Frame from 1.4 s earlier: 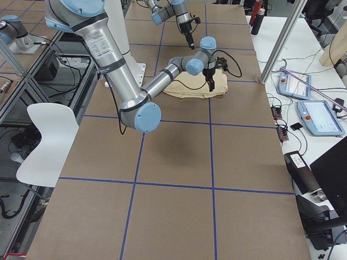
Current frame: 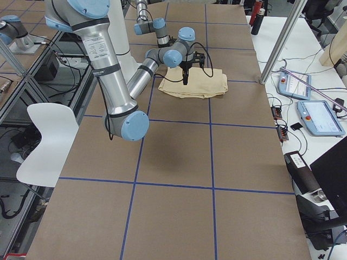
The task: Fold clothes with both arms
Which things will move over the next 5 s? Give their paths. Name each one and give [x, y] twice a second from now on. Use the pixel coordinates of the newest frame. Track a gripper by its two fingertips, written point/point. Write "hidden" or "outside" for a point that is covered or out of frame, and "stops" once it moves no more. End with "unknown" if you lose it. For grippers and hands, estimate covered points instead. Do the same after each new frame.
robot's right gripper: [185, 74]/[185, 85] [185, 74]/[185, 85] [185, 74]/[185, 85] [185, 75]/[185, 86] [185, 75]/[185, 86] [182, 73]/[180, 84] [175, 72]/[169, 80] [174, 79]/[166, 86] [173, 82]/[165, 89] [171, 83]/[163, 90] [170, 85]/[162, 91]

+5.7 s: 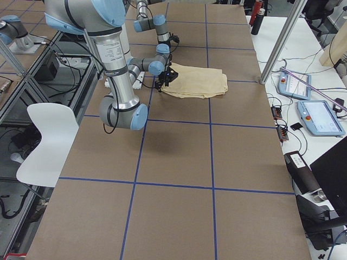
pale yellow shirt: [195, 82] [195, 82] [195, 82] [194, 82] [191, 82] [186, 81] [183, 81] [187, 81] [191, 81] [193, 81] [194, 81]
robot's left gripper: [170, 66]/[170, 66] [170, 66]/[170, 66] [170, 66]/[170, 66] [170, 66]/[170, 66] [169, 66]/[169, 66] [157, 66]/[157, 66] [154, 64]/[154, 64] [172, 57]/[172, 57] [188, 58]/[188, 58] [197, 60]/[197, 60] [201, 60]/[201, 60]
robot's right gripper: [167, 86]/[160, 92] [167, 88]/[160, 93] [165, 89]/[164, 90] [165, 88]/[164, 89] [163, 88]/[162, 88] [155, 86]/[155, 86] [157, 83]/[156, 83] [171, 81]/[171, 82] [190, 81]/[189, 81] [200, 80]/[200, 80] [203, 82]/[203, 82]

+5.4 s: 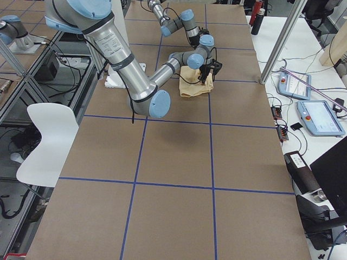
robot's left gripper: [203, 61]/[204, 62] [205, 63]/[205, 63] [205, 61]/[206, 63] [204, 50]/[207, 53] [204, 43]/[207, 46] [204, 42]/[207, 46] stops
robot's right gripper: [204, 84]/[204, 84] [205, 83]/[205, 84] [208, 80]/[206, 85] [209, 70]/[204, 80] [196, 70]/[192, 79] [193, 72]/[192, 80] [197, 73]/[197, 81] [208, 74]/[208, 81] [219, 66]/[220, 74] [209, 64]/[209, 72] [203, 69]/[202, 76]

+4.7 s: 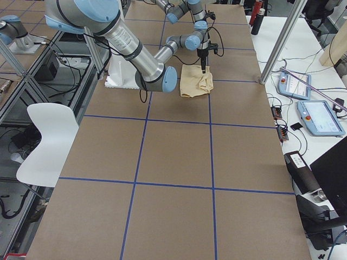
robot's right gripper: [204, 66]/[204, 73] [202, 71]/[201, 78] [200, 72]/[200, 79] [206, 76]/[206, 83] [214, 75]/[215, 83] [218, 72]/[220, 80] [213, 71]/[214, 79] [209, 78]/[210, 85] [211, 81]/[212, 88] [217, 79]/[218, 87] [226, 73]/[227, 82]

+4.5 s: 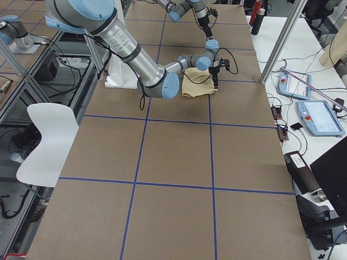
robot's left gripper: [208, 37]/[211, 41] [208, 36]/[211, 39] [209, 22]/[209, 26] [213, 6]/[212, 12] outside outside outside outside outside stops
robot's right gripper: [216, 80]/[217, 88] [225, 73]/[227, 82] [226, 83]/[228, 93] [225, 113]/[232, 125] [216, 141]/[224, 157] [205, 165]/[213, 183] [200, 177]/[206, 196] [200, 171]/[203, 190] [199, 164]/[200, 183] [199, 164]/[200, 183] [196, 162]/[196, 181]

